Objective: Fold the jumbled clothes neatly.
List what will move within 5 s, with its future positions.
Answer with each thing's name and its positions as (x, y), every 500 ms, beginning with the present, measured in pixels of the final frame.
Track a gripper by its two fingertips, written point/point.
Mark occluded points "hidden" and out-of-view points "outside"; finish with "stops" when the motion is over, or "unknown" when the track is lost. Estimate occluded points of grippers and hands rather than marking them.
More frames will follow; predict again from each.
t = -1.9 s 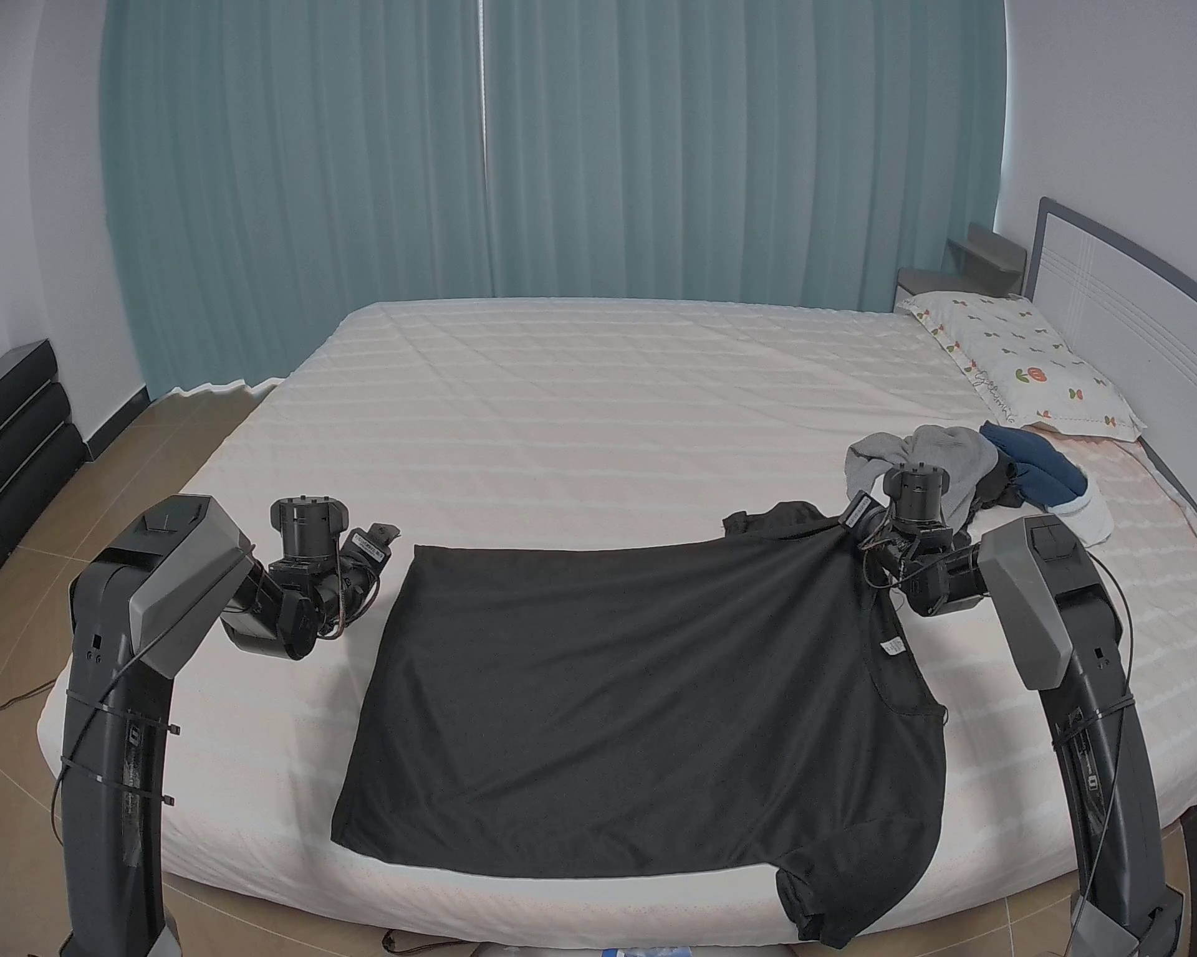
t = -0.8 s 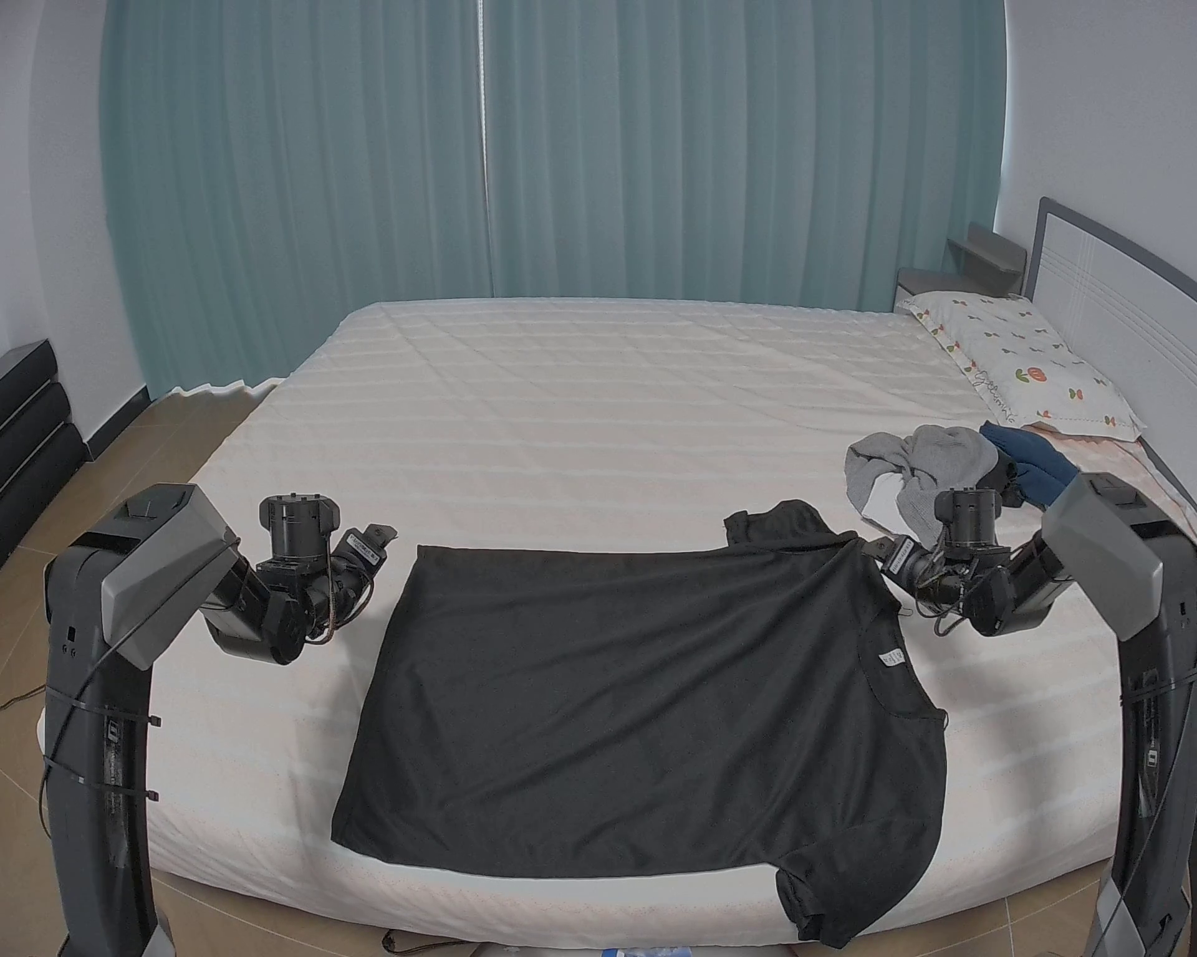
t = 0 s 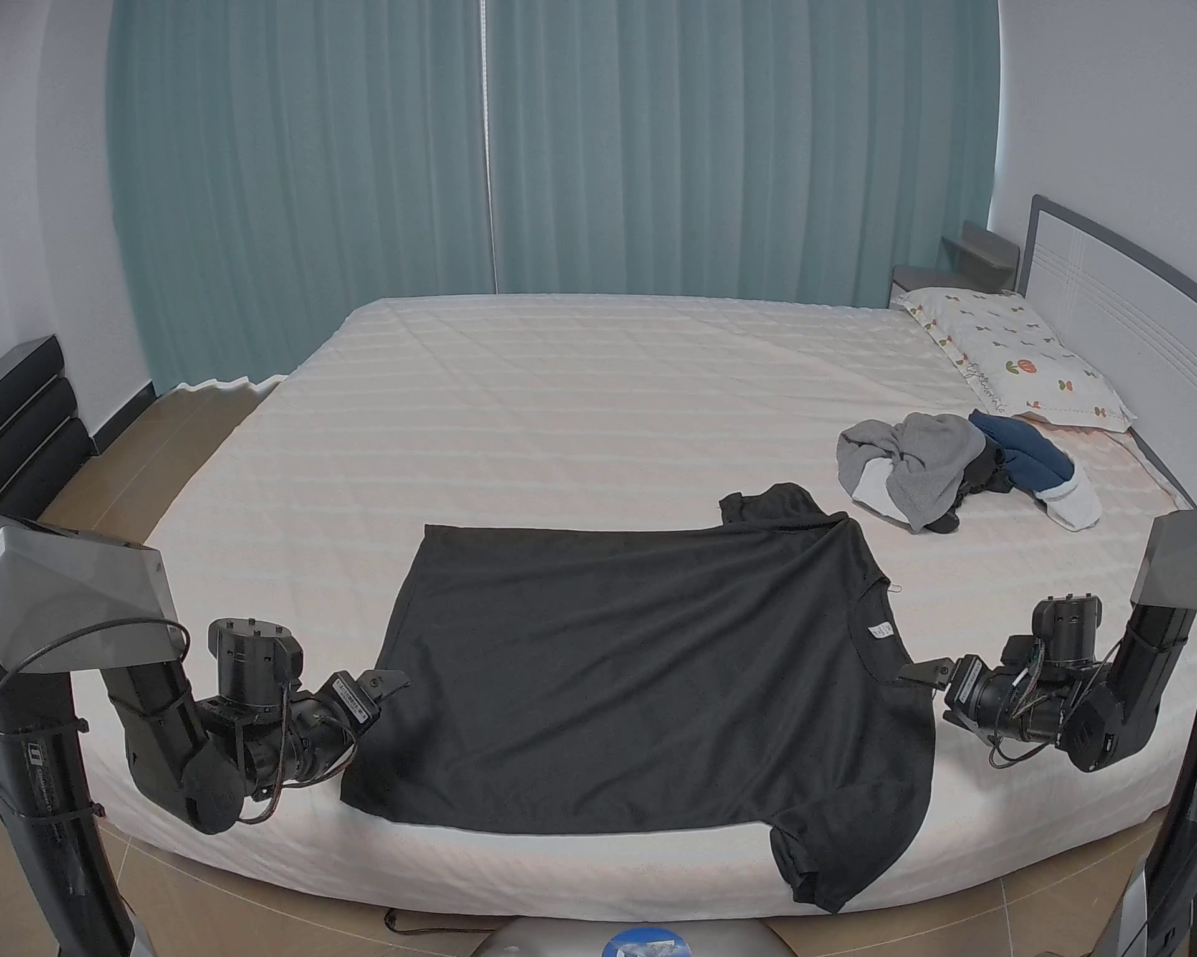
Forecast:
robot's left gripper: (350, 733)/(402, 680) (349, 750)/(400, 698) (338, 756)/(388, 704) (338, 772)/(393, 726) (340, 776)/(395, 730) (350, 778)/(409, 734) (352, 775)/(417, 745) (346, 759)/(406, 738) (354, 761)/(414, 740) (366, 762)/(420, 745) (375, 764)/(378, 763)
robot's right gripper: (906, 664)/(949, 705) (893, 694)/(936, 731) (922, 738)/(924, 739) (936, 755)/(939, 756) (946, 745)/(949, 746) (921, 733)/(968, 753) (919, 723)/(968, 748) stops

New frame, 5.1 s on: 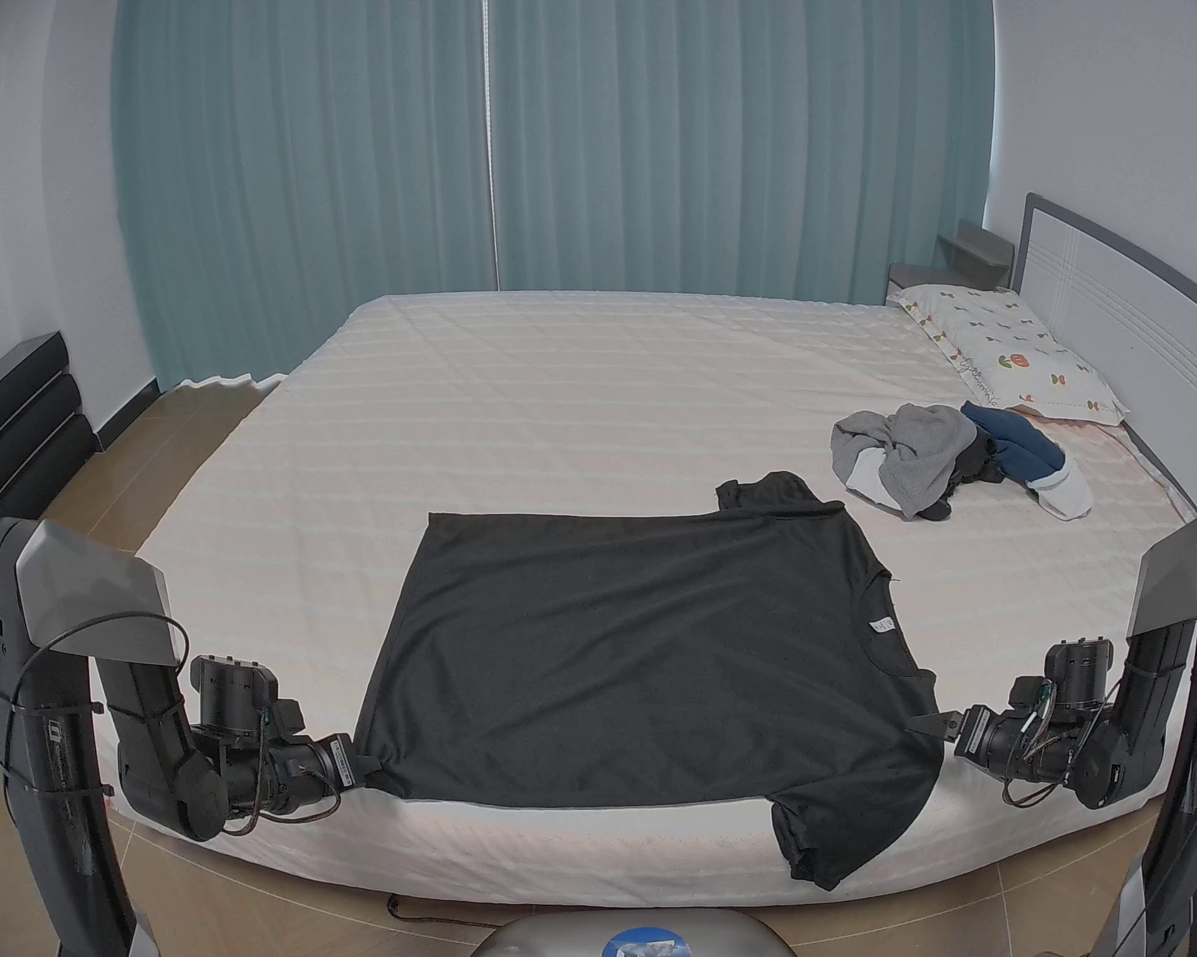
robot's left gripper: (373, 765)/(377, 763) (365, 762)/(369, 760) (365, 759)/(369, 757) (366, 758)/(369, 757) (365, 758)/(369, 757) (366, 758)/(369, 756) (366, 758)/(369, 756) (366, 757)/(369, 756) (366, 757)/(369, 756) (361, 760)/(365, 759) (353, 793)/(357, 793)
robot's right gripper: (914, 717)/(959, 744) (896, 713)/(941, 738) (914, 692)/(917, 694) (892, 648)/(895, 649) (866, 627)/(919, 653) (885, 706)/(935, 721) (870, 735)/(918, 745) (852, 749)/(900, 758) (896, 760)/(900, 761) (935, 769)/(938, 769) (956, 784)/(958, 785)

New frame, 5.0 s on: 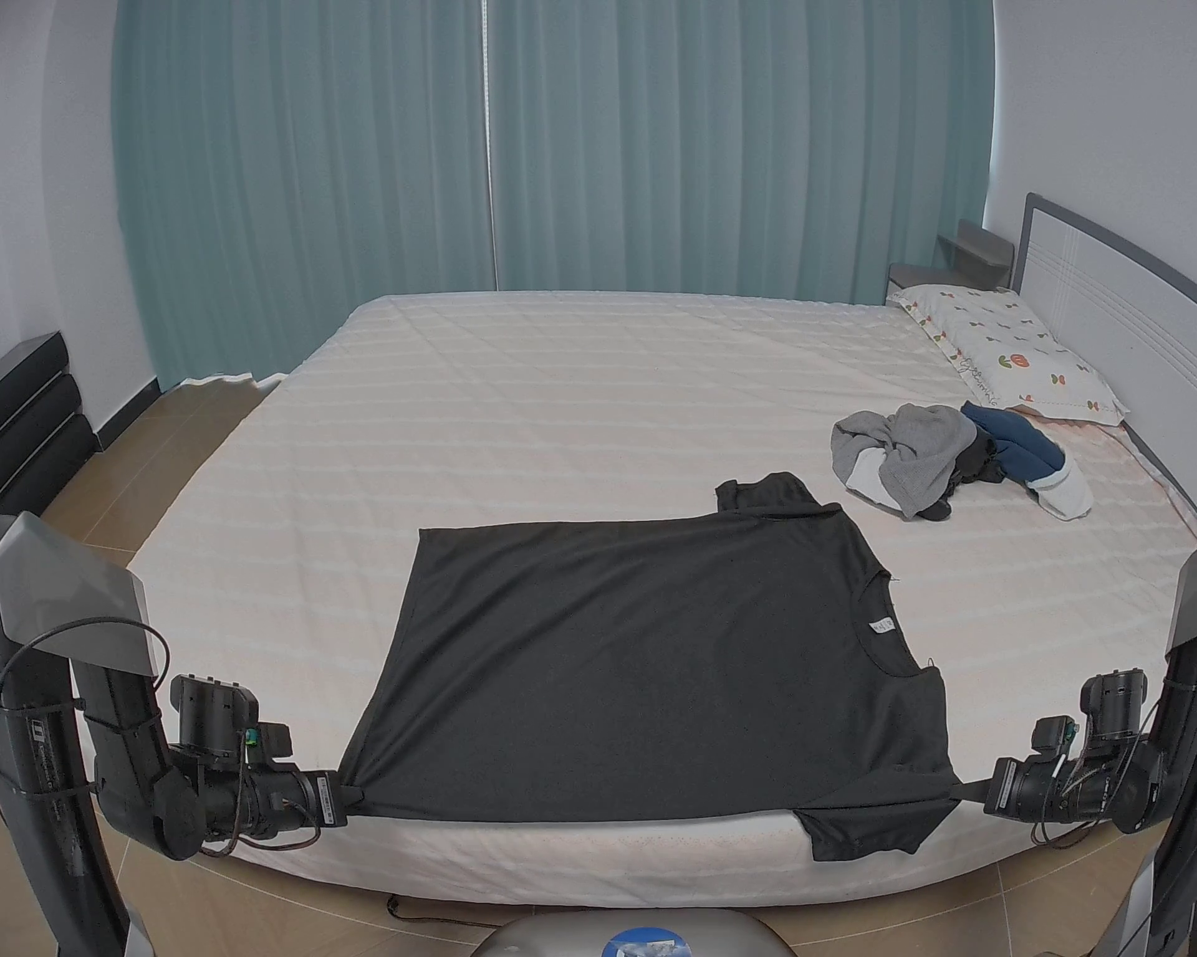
black T-shirt: (662, 673) (662, 696) (659, 713) (661, 705) (665, 691) (664, 677) stops
robot's left gripper: (353, 793)/(357, 793) (344, 826)/(348, 827) (329, 848)/(333, 850) (327, 860)/(331, 861) (321, 821)/(325, 821) (346, 720)/(350, 717) (352, 690)/(356, 687) (358, 690)/(361, 687) (371, 682)/(374, 679) (376, 687)/(379, 684) (363, 703)/(397, 669)
robot's right gripper: (956, 784)/(958, 785) (979, 801)/(982, 802) (994, 817)/(997, 817) (1008, 822)/(1011, 822) (1019, 787)/(1022, 787) (1003, 724)/(1006, 725) (988, 700)/(991, 701) (971, 679)/(974, 680) (948, 664)/(951, 666) (918, 663)/(921, 664) (896, 655)/(926, 679)

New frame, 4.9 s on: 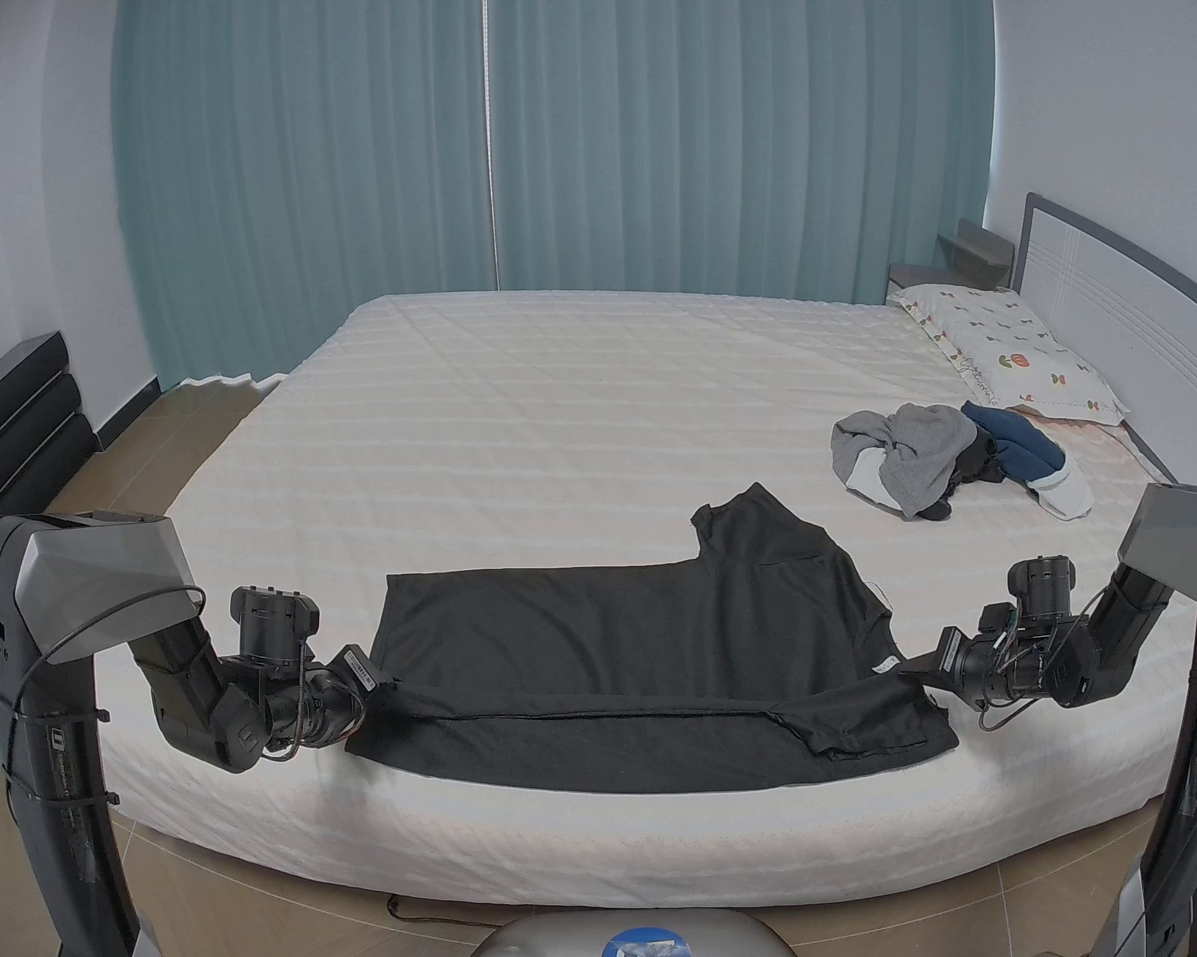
robot's left gripper: (373, 694)/(386, 681) (351, 701)/(395, 642) (364, 702)/(409, 635) (418, 739)/(474, 678) (411, 731)/(474, 679) (414, 690)/(470, 631) (392, 615)/(428, 544) (381, 642)/(420, 577) (386, 659)/(435, 607) (388, 664)/(438, 613) (402, 658)/(423, 640)
robot's right gripper: (907, 660)/(918, 669) (898, 639)/(939, 682) (901, 625)/(929, 683) (893, 644)/(921, 700) (891, 651)/(920, 707) stops

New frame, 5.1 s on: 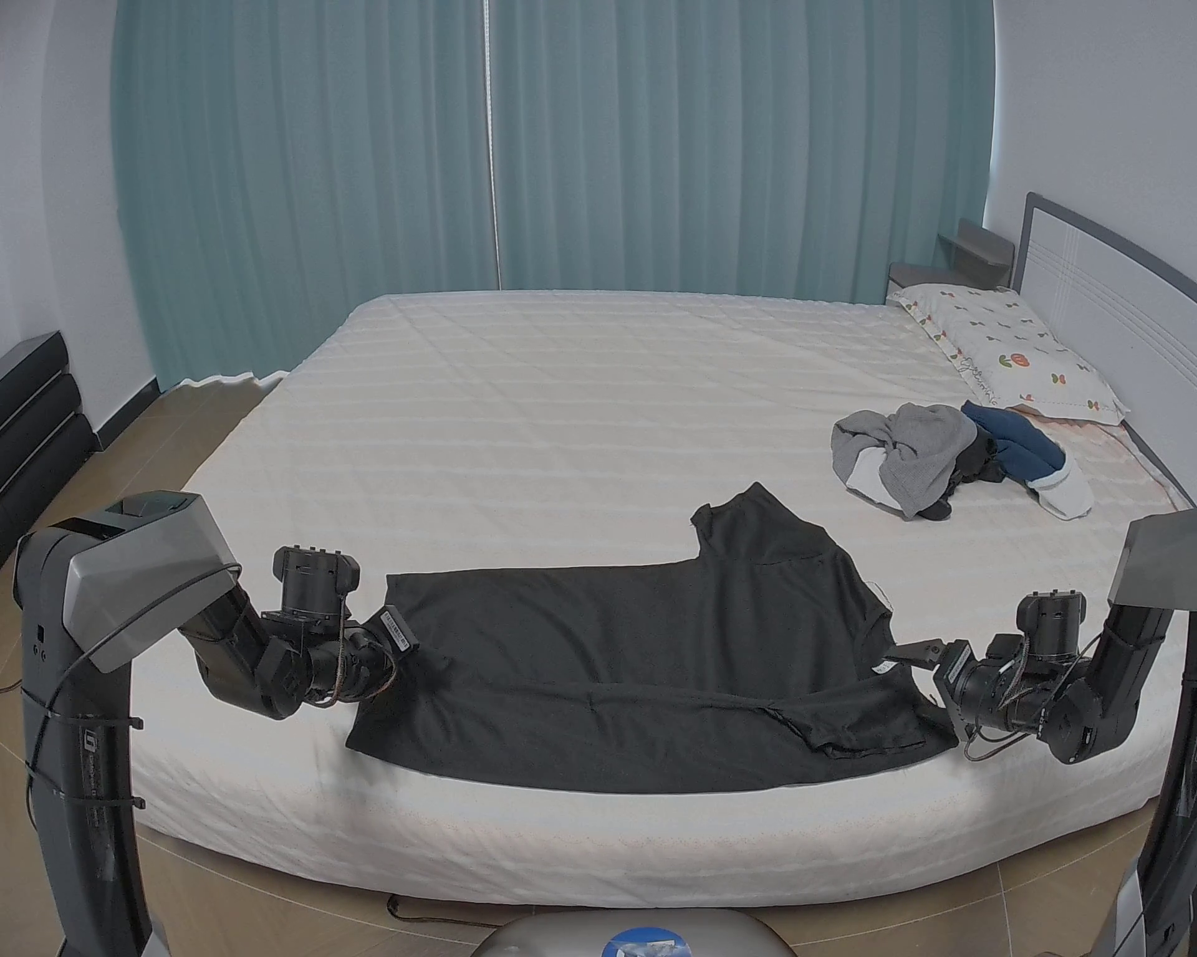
robot's left gripper: (406, 652)/(412, 647) (394, 660)/(397, 658) (390, 659)/(393, 656) (389, 663)/(392, 660) (388, 665)/(391, 663) stops
robot's right gripper: (891, 648)/(920, 703) (896, 613)/(930, 665) (873, 629)/(921, 654) (856, 633)/(906, 652) (855, 654)/(905, 666) (894, 664)/(897, 665) (902, 658)/(905, 659) (875, 629)/(916, 648) (854, 635)/(897, 647) (865, 647)/(905, 659) (893, 671)/(896, 672)

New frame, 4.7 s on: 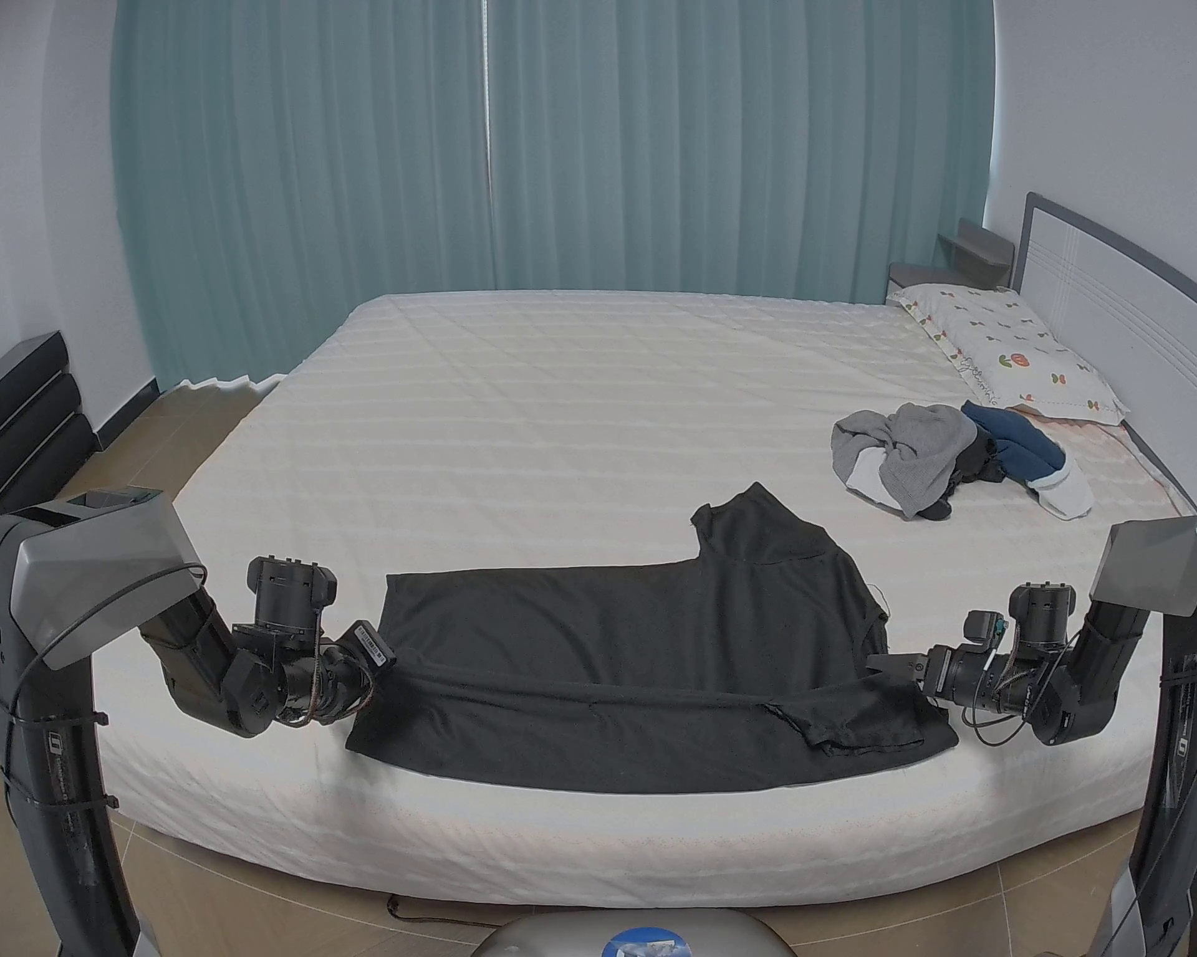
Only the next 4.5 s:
robot's left gripper: (382, 669)/(385, 667) (381, 668)/(384, 666) (369, 665)/(372, 662) (349, 680)/(352, 677) (342, 691)/(345, 687) (357, 673)/(360, 669) (371, 677)/(373, 674) (366, 692)/(387, 670) (343, 699)/(385, 633) (343, 692)/(381, 623)
robot's right gripper: (873, 653)/(908, 663) (897, 673)/(899, 673) (924, 654)/(926, 655) (950, 648)/(951, 649) (973, 655)/(974, 656) (943, 638)/(944, 638) (912, 631)/(914, 632) (895, 639)/(908, 646) (905, 602)/(929, 636) (899, 610)/(920, 645)

